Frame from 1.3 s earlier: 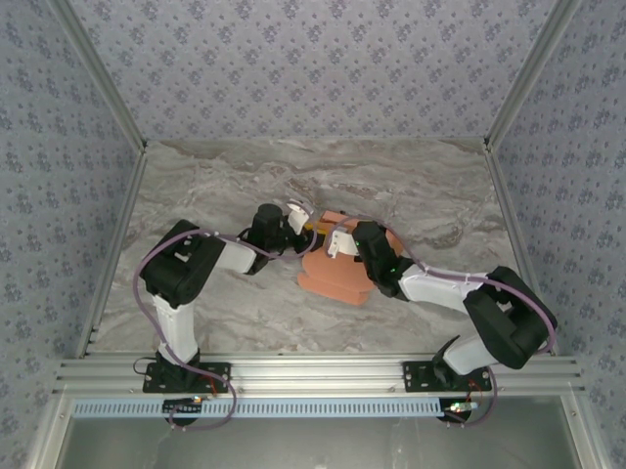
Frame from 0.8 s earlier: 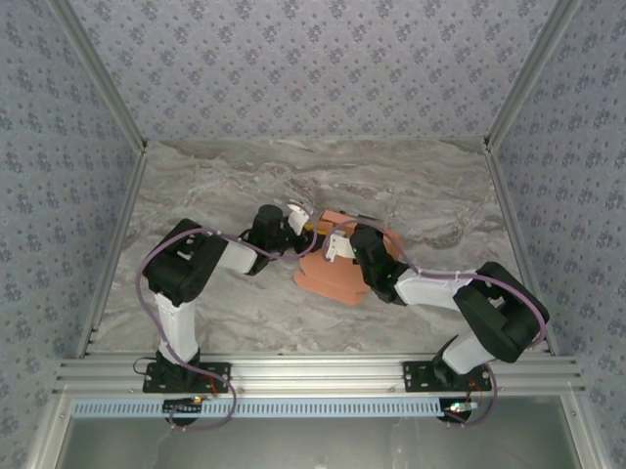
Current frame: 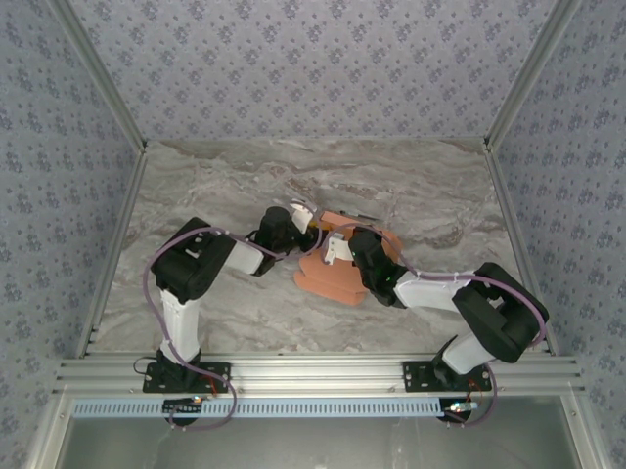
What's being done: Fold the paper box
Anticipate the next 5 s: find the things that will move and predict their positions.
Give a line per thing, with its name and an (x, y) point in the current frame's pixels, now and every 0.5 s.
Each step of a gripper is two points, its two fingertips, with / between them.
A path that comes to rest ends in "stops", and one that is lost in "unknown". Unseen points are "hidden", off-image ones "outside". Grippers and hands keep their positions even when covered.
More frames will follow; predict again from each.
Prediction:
robot's left gripper: (322, 224)/(329, 229) (324, 221)/(327, 223) (325, 221)/(326, 221) (323, 219)/(325, 220) (322, 217)/(327, 218) (311, 221)/(323, 224) (307, 226)/(321, 230) (314, 222)/(323, 226) (318, 222)/(323, 222) (317, 220)/(325, 221) (308, 220)/(322, 225)

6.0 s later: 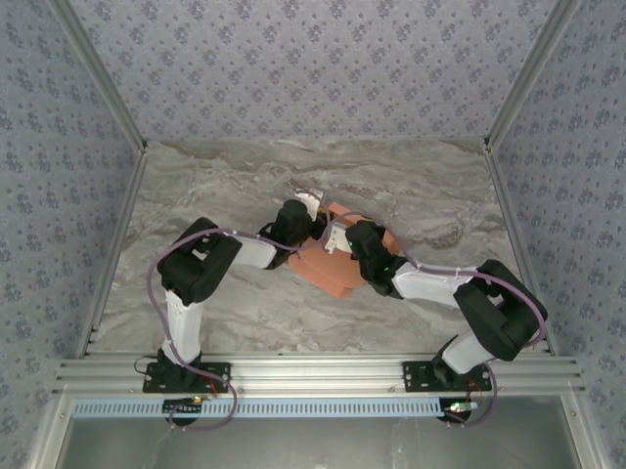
orange paper box: (342, 250) (344, 249) (343, 250) (342, 251) (342, 251) (342, 251) (342, 251) (338, 251) (328, 243) stops
robot's left gripper: (323, 211)/(329, 213) (325, 213)/(327, 214) (322, 213)/(329, 214) (314, 218)/(327, 221) (316, 218)/(328, 223) (325, 213)/(331, 215) (327, 214)/(329, 215) (322, 215)/(323, 216) (309, 209)/(310, 209) (302, 211)/(303, 211) (301, 212)/(302, 212)
robot's right gripper: (363, 224)/(363, 224) (362, 224)/(362, 224) (362, 225)/(362, 224) (362, 225)/(363, 224) (363, 225)/(363, 225) (363, 225)/(363, 225) (363, 225)/(363, 225) (362, 233)/(367, 221) (347, 235)/(366, 218) (342, 218)/(367, 210) (346, 220)/(369, 218)

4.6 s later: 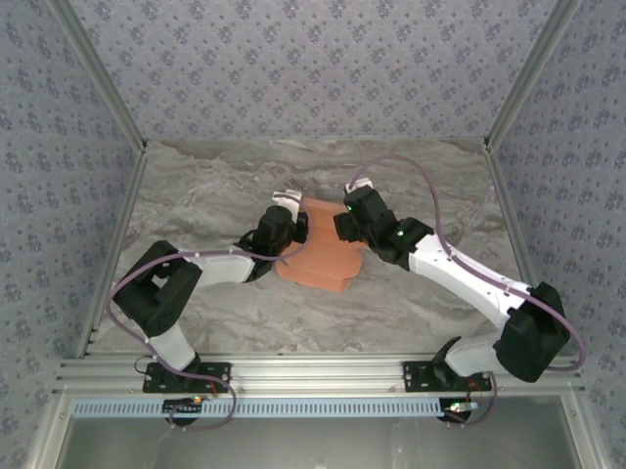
robot's left gripper: (302, 211)/(303, 211) (301, 212)/(302, 213) (300, 212)/(301, 212) (298, 213)/(300, 213) (298, 215)/(300, 215) (298, 216)/(299, 216) (298, 213)/(299, 214) (298, 213)/(299, 214) (298, 213)/(299, 214) (297, 213)/(298, 213) (288, 210)/(289, 211)
robot's right gripper: (344, 218)/(368, 212) (344, 221)/(367, 218) (336, 215)/(354, 217) (338, 212)/(348, 216) (343, 221)/(362, 227) (353, 250)/(374, 255) (348, 242)/(367, 248) (340, 238)/(357, 242) (334, 239)/(349, 241) (339, 243)/(357, 242) (377, 216)/(400, 212)

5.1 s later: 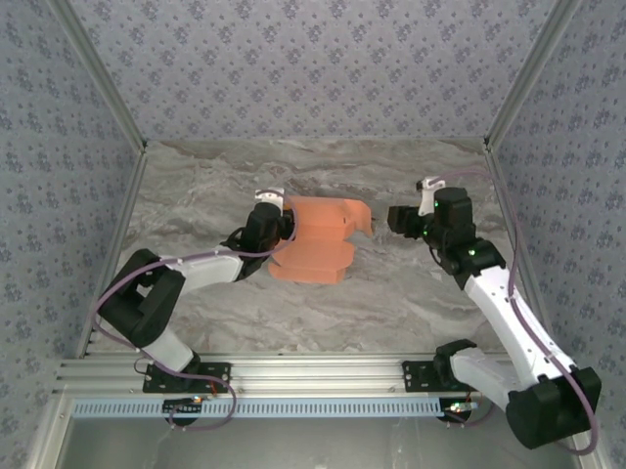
orange paper box: (315, 237) (313, 238) (311, 239) (311, 240) (310, 240) (310, 240) (312, 238) (314, 236) (315, 237) (313, 240) (320, 255)
robot's right gripper: (392, 210)/(414, 209) (378, 219)/(394, 218) (359, 222)/(371, 218) (351, 227)/(363, 221) (343, 232)/(354, 225) (336, 227)/(346, 221) (337, 223)/(345, 219) (345, 214)/(348, 213) (351, 215)/(354, 215) (336, 219)/(354, 216) (334, 221)/(359, 215)

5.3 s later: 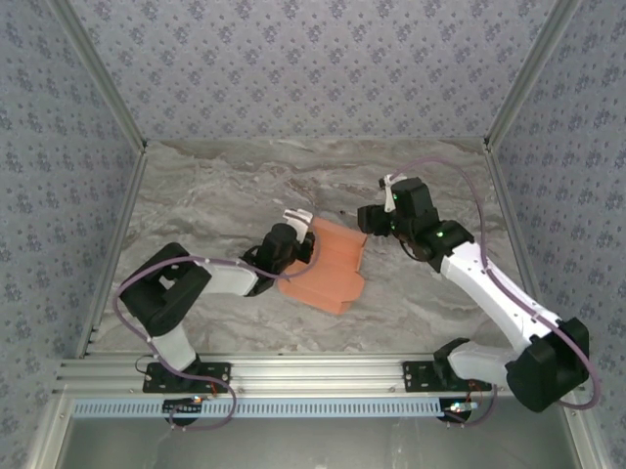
orange paper box: (326, 266) (326, 267) (326, 269) (326, 271) (326, 277) (326, 282) stops
robot's left gripper: (310, 229)/(311, 229) (318, 234)/(319, 235) (317, 233)/(319, 234) (316, 234)/(318, 235) (316, 237)/(317, 238) (324, 243)/(325, 244) (326, 242)/(328, 244) (324, 243)/(328, 246) (319, 247)/(324, 252) (320, 246)/(325, 251) (326, 244)/(327, 245)
robot's right gripper: (362, 213)/(384, 211) (359, 236)/(376, 236) (355, 239)/(370, 239) (353, 240)/(368, 237) (358, 226)/(377, 223) (345, 233)/(362, 232) (328, 232)/(344, 232) (327, 234)/(341, 234) (323, 235)/(339, 233) (325, 236)/(341, 233) (327, 236)/(344, 233)

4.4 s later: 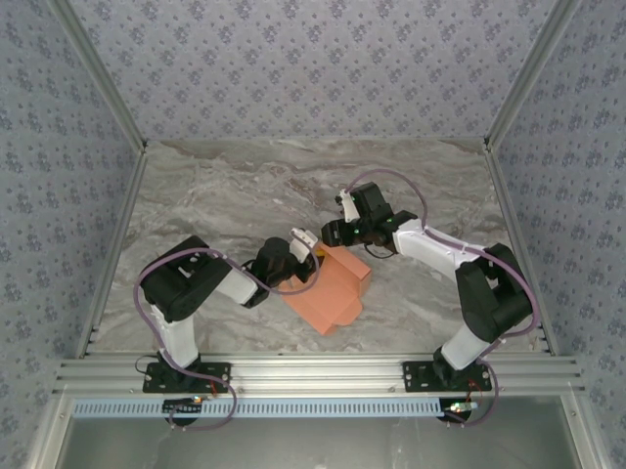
orange paper box: (327, 286) (325, 284) (322, 278) (317, 271) (309, 277) (313, 271) (316, 269) (319, 268) (316, 268) (303, 271) (302, 271)
robot's left gripper: (318, 247)/(323, 252) (326, 244)/(327, 245) (324, 241)/(325, 242) (316, 232)/(318, 233) (304, 252)/(305, 253) (301, 252)/(303, 253) (301, 248)/(306, 253) (309, 235)/(318, 245) (285, 192)/(299, 199) (229, 238)/(245, 236) (254, 266)/(265, 263)
robot's right gripper: (325, 235)/(341, 233) (326, 236)/(343, 233) (334, 232)/(352, 230) (366, 219)/(385, 218) (376, 238)/(396, 238) (381, 249)/(401, 249) (383, 249)/(403, 249) (377, 256)/(397, 256) (343, 268)/(360, 267) (319, 287)/(333, 285) (318, 282)/(333, 280)

